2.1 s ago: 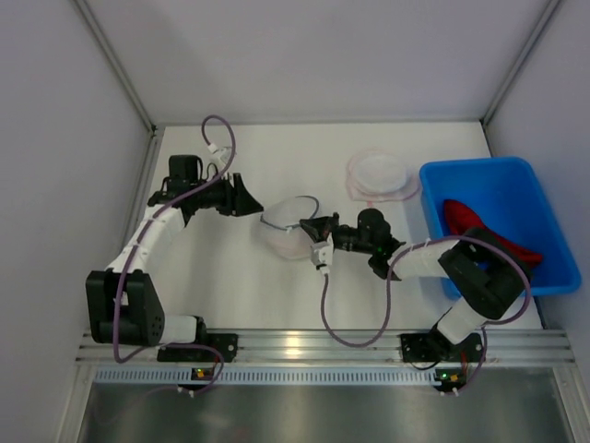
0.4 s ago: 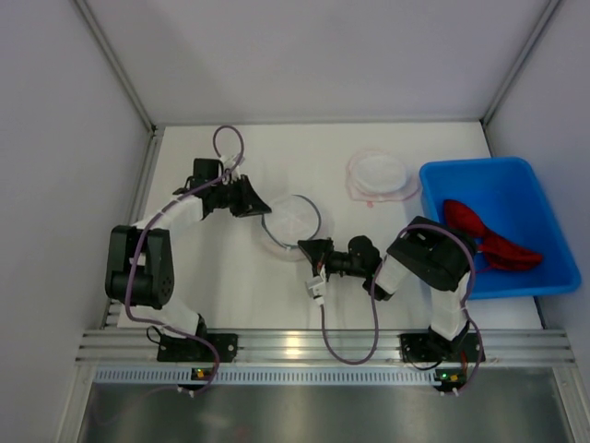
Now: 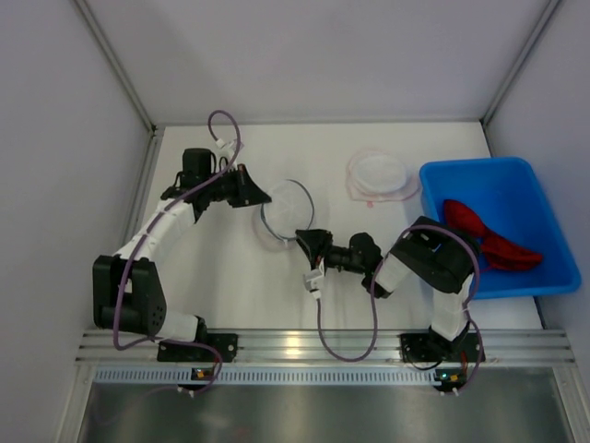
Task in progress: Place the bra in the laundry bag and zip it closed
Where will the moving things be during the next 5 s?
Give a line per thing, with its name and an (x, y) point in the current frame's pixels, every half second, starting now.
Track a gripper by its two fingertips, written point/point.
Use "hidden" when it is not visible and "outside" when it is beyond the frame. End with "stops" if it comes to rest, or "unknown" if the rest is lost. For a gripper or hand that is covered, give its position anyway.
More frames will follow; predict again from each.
robot's left gripper: (270, 199)/(270, 199) (268, 202)/(268, 202) (271, 207)/(271, 207) (272, 207)/(272, 207) (264, 206)/(266, 204) (246, 203)/(252, 203) (264, 229)/(275, 237) (265, 231)/(277, 239) (270, 227)/(281, 234) (273, 231)/(273, 232) (270, 231)/(270, 231)
robot's right gripper: (296, 238)/(295, 232) (304, 180)/(312, 150) (280, 207)/(287, 191) (277, 221)/(282, 209) (283, 209)/(283, 209) (288, 205)/(288, 204) (288, 191)/(288, 191) (287, 198)/(287, 198) (289, 200)/(289, 200) (290, 200)/(290, 200) (300, 196)/(315, 185)

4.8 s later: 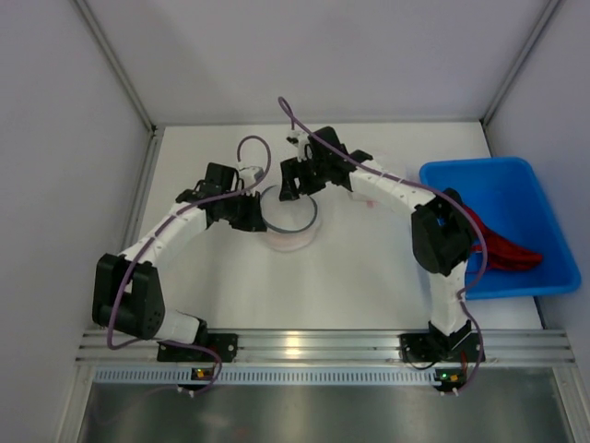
grey-trimmed mesh laundry bag: (291, 218) (289, 219) (287, 220) (284, 220) (281, 220) (280, 220) (276, 214) (269, 214) (265, 217) (265, 220) (269, 222)
robot's left gripper: (265, 229)/(266, 229) (276, 232)/(276, 232) (274, 230)/(275, 230) (265, 225)/(265, 225) (256, 223)/(257, 223) (267, 226)/(268, 226) (262, 222)/(263, 222) (259, 216)/(259, 216) (262, 217)/(262, 217) (257, 216)/(257, 215) (240, 214)/(240, 214)
robot's right gripper: (282, 198)/(298, 191) (300, 222)/(304, 200) (282, 231)/(283, 213) (280, 221)/(280, 221) (289, 222)/(289, 211) (270, 230)/(269, 214) (278, 217)/(278, 217) (289, 216)/(288, 195) (268, 222)/(266, 201) (265, 212)/(265, 212) (269, 213)/(268, 213)

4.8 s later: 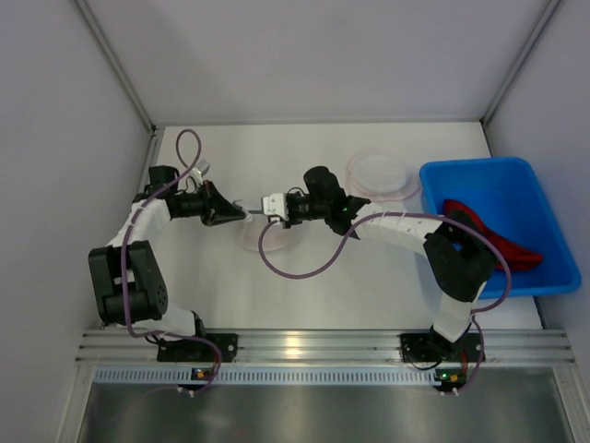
grey-trimmed mesh laundry bag: (265, 222) (277, 222) (275, 180) (271, 143) (265, 136) stops
pink-trimmed mesh laundry bag: (381, 176) (381, 176) (381, 176) (381, 176) (381, 176) (381, 176) (381, 177) (376, 191) (358, 203) (339, 216) (321, 228)
robot's left gripper: (244, 215)/(244, 214) (230, 214)/(230, 214) (223, 213)/(233, 204) (209, 195)/(225, 189) (205, 196)/(223, 190) (182, 163)/(205, 159) (192, 173)/(213, 171) (193, 175)/(214, 174) (198, 177)/(217, 177) (200, 180)/(219, 180) (201, 182)/(219, 182)
robot's right gripper: (267, 211)/(267, 211) (280, 209)/(280, 209) (282, 190)/(282, 189) (267, 120)/(267, 120) (261, 172)/(263, 146) (307, 122)/(327, 93) (354, 176)/(371, 159) (349, 211)/(357, 204) (306, 206)/(318, 199) (337, 203)/(348, 201) (343, 210)/(343, 210)

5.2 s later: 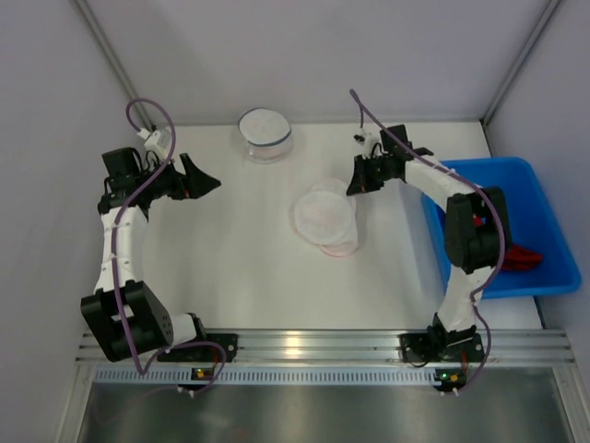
pink-trimmed mesh laundry bag: (325, 218) (308, 219) (299, 228) (303, 221) (308, 225) (308, 223) (312, 215) (332, 183) (327, 186) (321, 192) (318, 194)
robot's left gripper: (200, 182)/(219, 182) (200, 182)/(219, 182) (206, 191)/(223, 190) (267, 225)/(274, 225) (282, 231)/(290, 228) (280, 229)/(289, 226) (283, 234)/(289, 231) (296, 196)/(296, 196) (275, 201)/(275, 201) (274, 199)/(276, 199) (262, 177)/(280, 176)
robot's right gripper: (348, 194)/(348, 194) (325, 190)/(325, 190) (321, 189)/(322, 188) (345, 190)/(345, 190) (347, 190)/(348, 190) (349, 188)/(349, 188) (349, 187)/(349, 187) (380, 151)/(380, 151) (377, 166)/(377, 166) (358, 167)/(374, 167) (380, 143)/(408, 137)

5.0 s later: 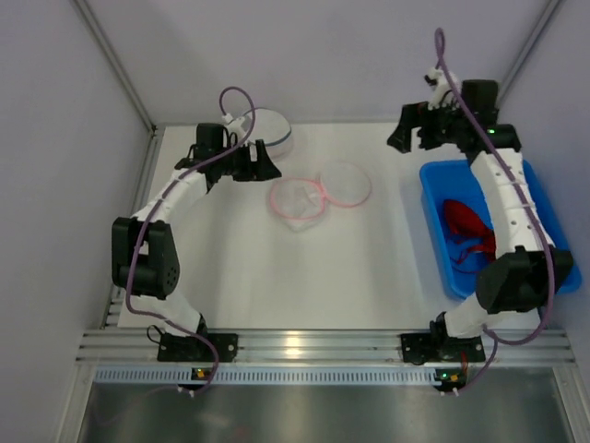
red bra: (488, 239) (488, 239) (485, 239) (496, 217) (466, 200) (422, 220) (377, 248) (344, 262) (336, 267) stops
robot's left gripper: (261, 174)/(280, 174) (253, 169)/(274, 172) (235, 174)/(258, 174) (232, 178)/(255, 179) (215, 180)/(239, 178) (213, 182)/(238, 180) (212, 182)/(237, 181) (218, 200)/(241, 203) (245, 227)/(258, 236) (272, 273)/(271, 292) (290, 283)/(285, 299)
robot's right gripper: (389, 141)/(418, 134) (468, 195)/(485, 194) (440, 220)/(451, 218) (489, 188)/(489, 188) (468, 167)/(468, 167) (406, 179)/(407, 178) (344, 240)/(344, 240) (294, 268)/(303, 257) (339, 230)/(347, 224) (364, 249)/(370, 246) (366, 254)/(372, 251)

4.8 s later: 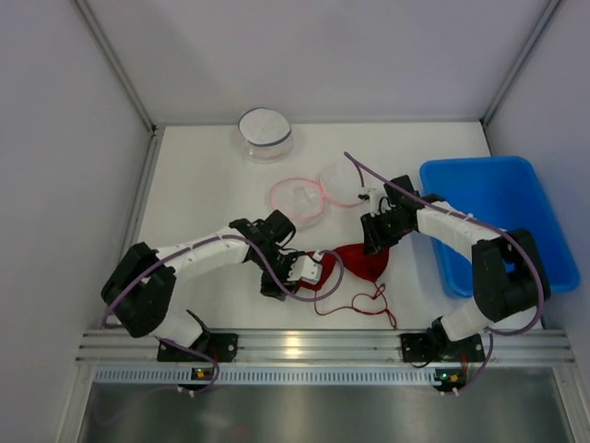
red bra: (340, 267) (339, 267) (325, 267) (323, 267) (325, 267) (325, 267) (325, 267) (325, 267) (325, 267) (318, 264) (306, 261)
robot's left gripper: (290, 280)/(284, 300) (267, 282)/(266, 283) (246, 241)/(238, 256) (241, 232)/(245, 247) (251, 266)/(256, 279) (229, 270)/(230, 270) (221, 244)/(225, 253) (227, 252)/(228, 255) (221, 241)/(224, 254) (228, 240)/(228, 249) (202, 250)/(202, 250)
robot's right gripper: (365, 253)/(371, 250) (368, 253)/(371, 252) (362, 258)/(365, 256) (369, 254)/(371, 253) (366, 239)/(374, 236) (366, 237)/(375, 234) (366, 240)/(374, 237) (366, 241)/(374, 237) (362, 241)/(375, 235) (360, 244)/(382, 233) (360, 245)/(380, 234)

